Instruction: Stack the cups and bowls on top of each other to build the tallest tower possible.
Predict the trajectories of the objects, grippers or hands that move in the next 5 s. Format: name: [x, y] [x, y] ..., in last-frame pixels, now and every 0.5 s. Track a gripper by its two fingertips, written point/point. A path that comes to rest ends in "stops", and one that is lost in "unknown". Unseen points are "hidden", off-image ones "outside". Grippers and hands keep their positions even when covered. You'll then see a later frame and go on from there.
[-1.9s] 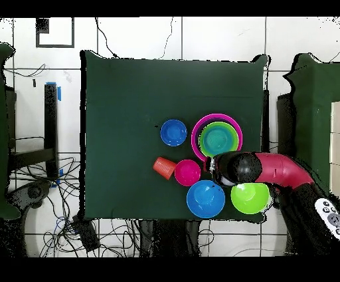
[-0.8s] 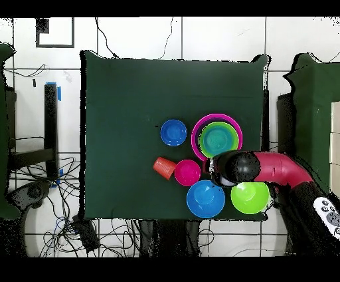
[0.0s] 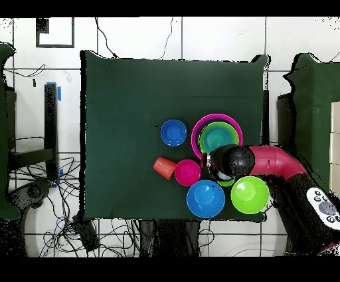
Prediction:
gripper: [207, 162]/[216, 164] [209, 159]/[219, 160] [217, 158]/[228, 159] [226, 160]/[237, 161] [223, 170]/[234, 172] [217, 180]/[228, 181] [211, 184]/[221, 186] [211, 185]/[220, 186] [215, 183]/[225, 185] stops

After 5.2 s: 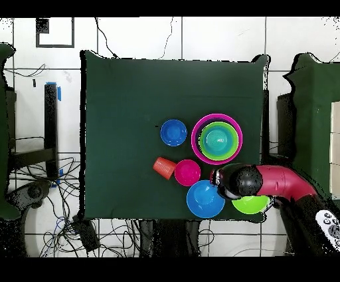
small green cup: hidden [225, 177] [225, 177] [225, 177] [223, 180] [223, 181] [225, 182] [223, 182] [222, 183] [216, 184] [207, 185]
large light blue bowl: [206, 199] [206, 199] [206, 199] [206, 200] [202, 205] stops
gripper: [217, 177]/[227, 179] [218, 173]/[228, 175] [213, 175]/[223, 177] [212, 179]/[221, 181] [210, 184]/[219, 185] [216, 183]/[218, 183] [218, 183]/[218, 183] [219, 184]/[219, 184] [218, 184]/[218, 184] [213, 186]/[213, 186] [203, 187]/[203, 187]

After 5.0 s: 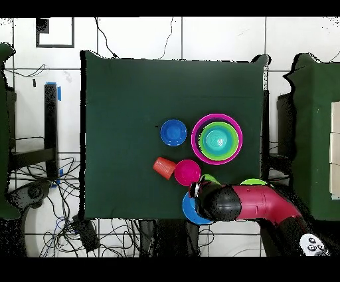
small green cup: [207, 185] [204, 181] [199, 177] [199, 167] [201, 159] hidden hidden hidden hidden hidden hidden
gripper: [203, 187]/[203, 187] [201, 183]/[201, 183] [196, 181]/[196, 181] [194, 169]/[194, 169] [194, 161]/[194, 161] [198, 156]/[198, 156] [200, 153]/[200, 153] [202, 150]/[202, 150] [206, 145]/[206, 145] [208, 143]/[208, 143] [210, 141]/[210, 141]

